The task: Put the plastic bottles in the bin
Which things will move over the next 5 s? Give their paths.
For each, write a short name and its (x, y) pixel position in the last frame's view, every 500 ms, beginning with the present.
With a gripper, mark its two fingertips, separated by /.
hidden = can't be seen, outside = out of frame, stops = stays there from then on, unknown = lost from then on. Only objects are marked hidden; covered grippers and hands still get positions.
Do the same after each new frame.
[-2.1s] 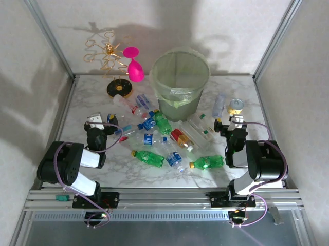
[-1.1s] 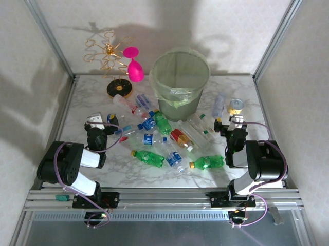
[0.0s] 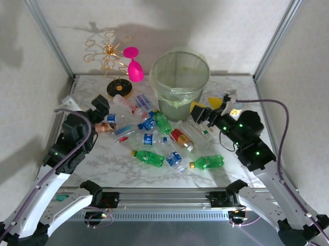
brown coffee bottle: (101, 128) hidden hidden (101, 128) (101, 128) (100, 131) (91, 116) (116, 108) (139, 118) (148, 123) (157, 109)
robot's left gripper: (82, 108)/(99, 96) (94, 117)/(117, 113) (84, 124)/(95, 107) (92, 133)/(98, 117) (94, 135)/(98, 122) (94, 136)/(97, 126) (79, 119)/(82, 109) (108, 102)/(113, 97) (138, 107)/(141, 107) (147, 111)/(149, 113) (150, 112)/(152, 114)
robot's right gripper: (192, 103)/(207, 99) (188, 123)/(202, 119) (190, 123)/(204, 123) (191, 124)/(206, 125) (192, 124)/(208, 126) (193, 123)/(210, 126) (192, 120)/(208, 119) (169, 129)/(180, 124) (155, 125)/(160, 119) (148, 129)/(148, 124) (148, 128)/(148, 124)

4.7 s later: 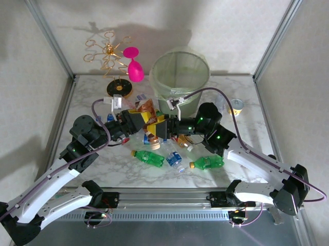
brown coffee bottle: (149, 123) (162, 99) (175, 75) (184, 58) (179, 69) (177, 78) (176, 81) hidden hidden hidden hidden
robot's left gripper: (147, 111)/(150, 113) (149, 112)/(152, 115) (118, 92)/(130, 94) (121, 100)/(139, 99) (121, 101)/(138, 100) (122, 103)/(139, 103) (118, 103)/(135, 103) (116, 103)/(134, 102) (112, 103)/(130, 101) (100, 109)/(114, 96) (103, 124)/(109, 107)
robot's right gripper: (148, 129)/(148, 124) (148, 127)/(149, 124) (169, 82)/(175, 81) (179, 55)/(188, 55) (176, 74)/(184, 73) (174, 78)/(182, 76) (172, 85)/(184, 82) (173, 79)/(187, 76) (166, 87)/(181, 82) (179, 96)/(194, 93) (197, 106)/(212, 104)

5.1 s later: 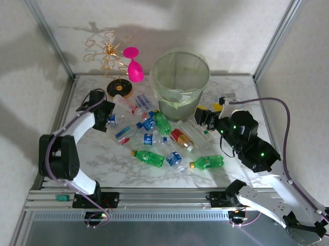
clear Pepsi bottle with blue label: (113, 119) (111, 120) (108, 117) (102, 105) (109, 95) (129, 97) (144, 106) (155, 110) (161, 105) (167, 100) (171, 91)
robot's left gripper: (105, 125)/(111, 109) (110, 126)/(114, 113) (108, 122)/(110, 113) (98, 108)/(101, 98) (106, 92)/(111, 85) (130, 95)/(135, 95) (146, 105)/(151, 110) (156, 109)/(161, 115) (158, 110)/(163, 117) (135, 97)/(147, 109) (123, 94)/(140, 99)
robot's right gripper: (198, 107)/(213, 105) (198, 108)/(213, 106) (199, 107)/(215, 105) (190, 108)/(205, 104) (177, 114)/(189, 108) (170, 114)/(181, 108) (160, 103)/(171, 96) (151, 97)/(160, 91) (153, 95)/(155, 93) (175, 71)/(178, 71) (194, 40)/(198, 41)

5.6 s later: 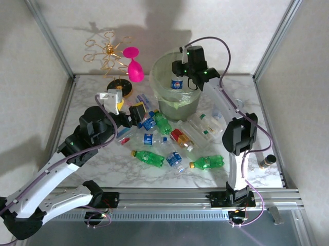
green bottle with yellow cap: (149, 158) (149, 158) (149, 158) (149, 158) (149, 158) (149, 158) (149, 158) (148, 159) (147, 160) (147, 161) (149, 129)
robot's left gripper: (124, 100)/(142, 103) (124, 102)/(143, 104) (122, 100)/(141, 101) (116, 100)/(135, 100) (106, 108)/(125, 101) (101, 115)/(118, 106) (95, 114)/(112, 104) (93, 115)/(111, 106) (94, 115)/(111, 106) (94, 115)/(111, 106) (95, 107)/(112, 101)
robot's right gripper: (175, 66)/(179, 66) (172, 75)/(176, 75) (171, 70)/(178, 70) (180, 62)/(188, 61) (193, 86)/(200, 86) (160, 132)/(167, 128) (145, 161)/(152, 151) (146, 165)/(153, 153) (147, 166)/(152, 156) (146, 166)/(152, 157) (144, 141)/(151, 134)

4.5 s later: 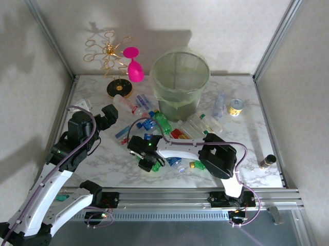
green bottle with yellow cap: (147, 161) (149, 129) (162, 106) (177, 86) (186, 72) (180, 80) hidden hidden hidden hidden hidden
robot's left gripper: (94, 115)/(111, 106) (95, 107)/(112, 101) (117, 108)/(133, 105) (131, 113)/(147, 112) (129, 114)/(146, 113) (128, 114)/(145, 112) (126, 113)/(144, 112) (126, 113)/(143, 112) (122, 110)/(140, 108) (116, 112)/(134, 109) (110, 118)/(128, 116)
robot's right gripper: (146, 166)/(152, 157) (144, 142)/(151, 135) (178, 84)/(188, 82) (187, 60)/(197, 61) (183, 71)/(192, 72) (177, 78)/(184, 80) (175, 84)/(183, 86) (173, 83)/(186, 86) (177, 66)/(191, 69) (195, 80)/(208, 85) (200, 120)/(212, 127)

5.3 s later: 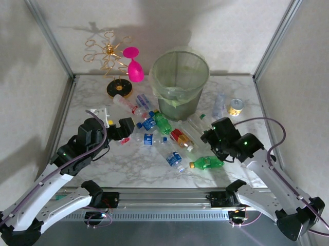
green bottle with yellow cap: (208, 162) (208, 162) (208, 164) (209, 164) (211, 163) (212, 153) (213, 129) (209, 93) (194, 51) (179, 61) (171, 75)
robot's left gripper: (113, 121)/(131, 118) (113, 119)/(131, 117) (113, 119)/(131, 117) (113, 119)/(131, 117) (114, 119)/(133, 116) (113, 116)/(132, 113) (112, 112)/(131, 110) (115, 109)/(133, 108) (122, 106)/(138, 103) (121, 108)/(138, 106) (121, 109)/(138, 106)
robot's right gripper: (205, 139)/(215, 151) (209, 154)/(217, 168) (207, 158)/(215, 171) (207, 160)/(214, 170) (210, 159)/(216, 168) (211, 148)/(217, 157) (210, 124)/(219, 130) (205, 87)/(216, 91) (192, 41)/(203, 44) (169, 60)/(178, 61) (164, 84)/(172, 84)

